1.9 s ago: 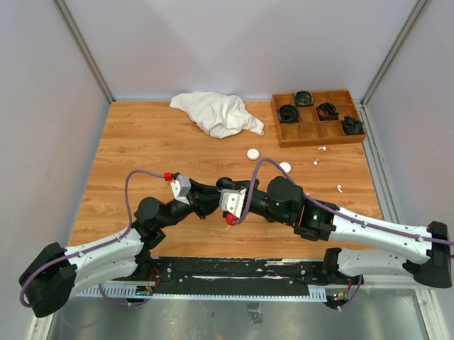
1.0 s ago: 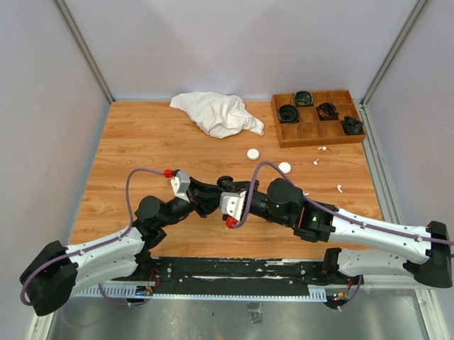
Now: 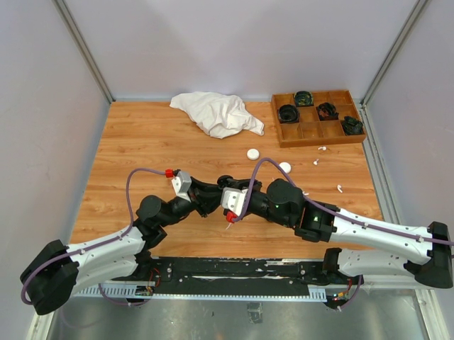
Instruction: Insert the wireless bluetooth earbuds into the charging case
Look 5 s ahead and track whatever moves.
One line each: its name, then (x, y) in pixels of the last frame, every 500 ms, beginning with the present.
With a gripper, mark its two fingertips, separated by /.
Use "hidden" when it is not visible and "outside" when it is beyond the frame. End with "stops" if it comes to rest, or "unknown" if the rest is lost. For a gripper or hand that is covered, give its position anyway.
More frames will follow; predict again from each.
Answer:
black round charging case: (226, 181) (225, 181) (225, 182) (227, 183) (228, 185) (231, 189) (234, 192) (237, 194) (240, 195) (245, 204) (250, 211)
robot's left gripper: (228, 188)/(231, 192) (228, 186)/(230, 191) (228, 187)/(230, 192) (229, 188)/(231, 193) (231, 189)/(233, 195) (232, 191)/(234, 196) (234, 197)/(236, 203) (237, 198)/(238, 204) (239, 197)/(241, 202) (246, 207)/(248, 209) (251, 218)/(254, 218)
robot's right gripper: (223, 193)/(226, 181) (229, 199)/(233, 182) (229, 204)/(233, 188) (227, 204)/(230, 190) (225, 206)/(227, 192) (223, 204)/(226, 189) (235, 204)/(238, 182) (235, 211)/(235, 189) (239, 208)/(241, 186) (253, 193)/(267, 175) (267, 188)/(286, 175)

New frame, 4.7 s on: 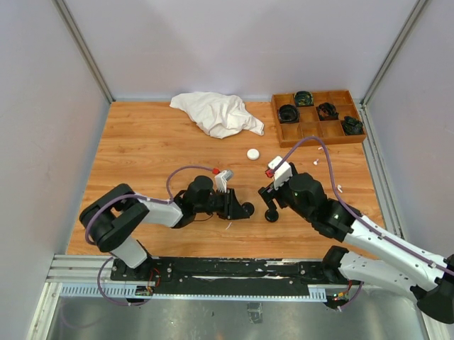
black round charging case: (248, 209) (253, 213) stops
white round charging case: hidden hidden hidden hidden (284, 168) (284, 168) (283, 168) (281, 169) (279, 170) (278, 172) (263, 162)
robot's left gripper: (247, 215)/(249, 216) (253, 224)/(257, 224) (249, 220)/(260, 219) (227, 211)/(244, 211) (205, 195)/(225, 196) (195, 195)/(216, 196) (199, 196)/(219, 196) (199, 197)/(219, 196) (197, 198)/(217, 197) (196, 194)/(215, 192) (200, 187)/(217, 185)
robot's right gripper: (262, 192)/(279, 177) (269, 188)/(289, 175) (270, 185)/(291, 173) (278, 176)/(301, 167) (279, 165)/(300, 162) (272, 165)/(291, 162) (268, 176)/(284, 173) (269, 166)/(286, 158) (270, 174)/(283, 165) (270, 175)/(279, 169) (262, 167)/(272, 162)

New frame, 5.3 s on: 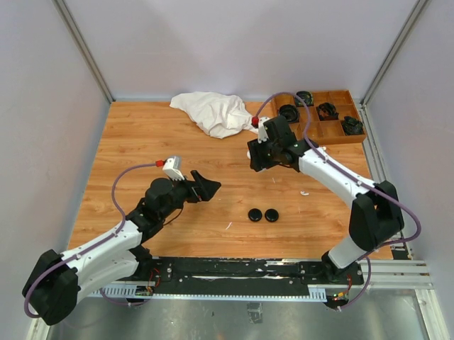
white round charging case: (253, 154) hidden (238, 170) (237, 170) (236, 176) (235, 182) (236, 191) (237, 196) (238, 198) stops
robot's left gripper: (203, 183)/(219, 182) (216, 179)/(231, 183) (226, 175)/(238, 182) (231, 172)/(240, 177) (235, 173)/(238, 175) (231, 179)/(234, 182) (235, 193)/(237, 197) (237, 198)/(238, 203) (238, 199)/(238, 204) (238, 199)/(239, 208) (238, 201)/(238, 210)
robot's right gripper: (252, 166)/(263, 161) (235, 170)/(247, 166) (231, 171)/(242, 169) (230, 171)/(241, 169) (227, 171)/(239, 168) (236, 175)/(248, 161) (245, 196)/(247, 177) (243, 200)/(242, 187) (241, 203)/(239, 194) (241, 201)/(240, 196) (239, 205)/(239, 200)

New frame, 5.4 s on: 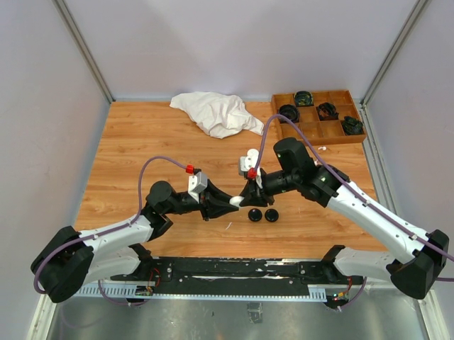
white round charging case: (237, 201) (236, 199) (236, 199) (234, 199) (226, 194) (225, 194) stops
robot's left gripper: (238, 202)/(239, 207) (238, 201)/(238, 207) (238, 203)/(238, 208) (234, 203)/(235, 208) (225, 197)/(227, 201) (224, 197)/(227, 202) (222, 196)/(225, 201) (222, 197)/(224, 202) stops
robot's right gripper: (239, 204)/(239, 198) (240, 202)/(240, 191) (240, 194)/(242, 179) (245, 189)/(257, 166) (270, 183)/(293, 171) (291, 185)/(316, 181) (292, 189)/(315, 188) (286, 186)/(308, 188) (289, 197)/(309, 200) (297, 186)/(311, 184) (297, 192)/(306, 189)

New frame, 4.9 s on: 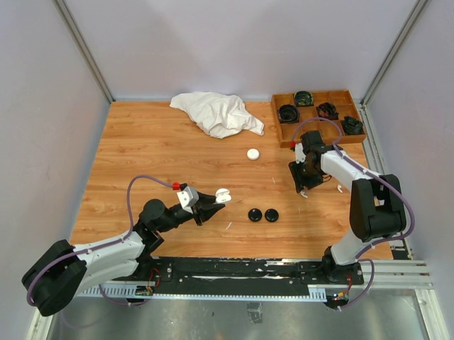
white round charging case: (223, 196) (223, 196) (223, 197) (222, 196) (225, 193) (226, 188) (226, 188) (226, 188) (225, 187) stops
white earbud: (304, 194) (304, 194) (302, 194) (297, 191) hidden (246, 178) (229, 188) (226, 189) stops
robot's left gripper: (223, 199)/(225, 204) (223, 200)/(225, 205) (223, 199)/(225, 204) (222, 199)/(225, 204) (226, 196)/(228, 201) (226, 190)/(228, 196) (227, 191)/(229, 197) (228, 191)/(230, 197) (227, 189)/(229, 195) (226, 188)/(228, 194) (225, 185)/(228, 191)
robot's right gripper: (298, 191)/(307, 189) (298, 194)/(304, 193) (300, 194)/(302, 193) (289, 184)/(292, 183) (262, 178)/(265, 177) (244, 179)/(246, 177) (230, 186)/(232, 183) (228, 188)/(229, 185) (226, 187)/(227, 185) (226, 185)/(230, 181) (231, 185)/(240, 177)

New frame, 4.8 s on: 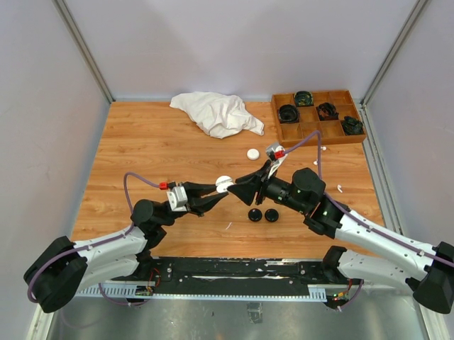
white round charging case: (225, 184) (221, 186) (218, 188) (216, 190) stops
white earbud: (226, 186) (222, 188) (219, 190) (217, 192) stops
white earbud: (340, 188) hidden hidden (340, 188) (340, 188) (340, 188) (340, 188) (339, 188) (336, 188) (327, 186) (317, 184)
robot's left gripper: (226, 186)/(228, 192) (221, 188)/(224, 193) (216, 190)/(219, 194) (215, 192)/(218, 197) (216, 193)/(218, 199) stops
robot's right gripper: (228, 186)/(235, 180) (236, 181)/(252, 168) (266, 172)/(287, 164) (305, 172)/(328, 173) (322, 180)/(341, 186) (327, 184)/(342, 188) (328, 188)/(341, 192) (335, 180)/(344, 183) (336, 186)/(343, 188) (334, 187)/(338, 188) (320, 181)/(323, 182)

